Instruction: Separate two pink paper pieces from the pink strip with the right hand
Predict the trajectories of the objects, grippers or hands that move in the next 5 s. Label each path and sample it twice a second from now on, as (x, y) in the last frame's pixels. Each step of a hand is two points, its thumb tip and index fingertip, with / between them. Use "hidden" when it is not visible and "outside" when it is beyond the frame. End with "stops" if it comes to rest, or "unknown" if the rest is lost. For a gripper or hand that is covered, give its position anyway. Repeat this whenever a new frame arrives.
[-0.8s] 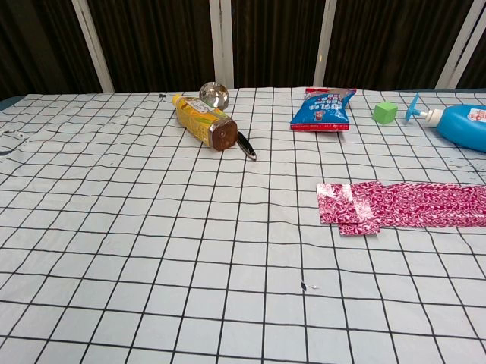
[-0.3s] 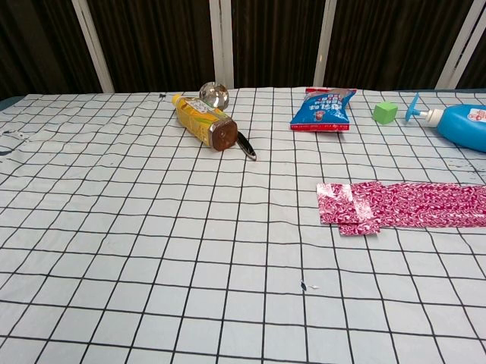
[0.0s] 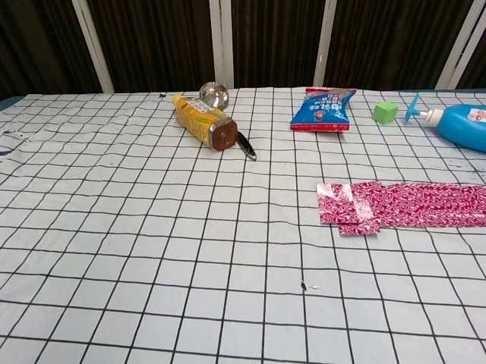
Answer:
pink patterned paper card: (336, 203) (336, 203) (336, 203) (336, 203) (336, 203) (333, 205) (314, 206) (299, 208) (290, 210) stops
right robot hand: outside outside (458, 211)/(380, 162) (431, 227)/(359, 182) (408, 242)/(341, 202) (399, 248)/(335, 212) (377, 251)/(317, 213) (365, 239)/(305, 199) (374, 233)/(313, 194) (403, 240)/(341, 202) (414, 249)/(350, 212)

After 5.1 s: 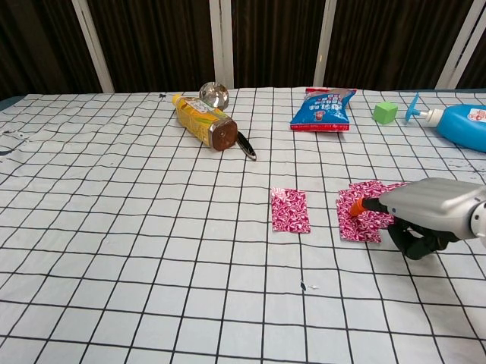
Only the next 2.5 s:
pink patterned paper card: (358, 220) (363, 240) (371, 262) (372, 266) stops
right robot hand: (415, 251)/(351, 214) (433, 278)/(356, 234) (451, 302)/(363, 253) (438, 262)/(353, 209) outside outside

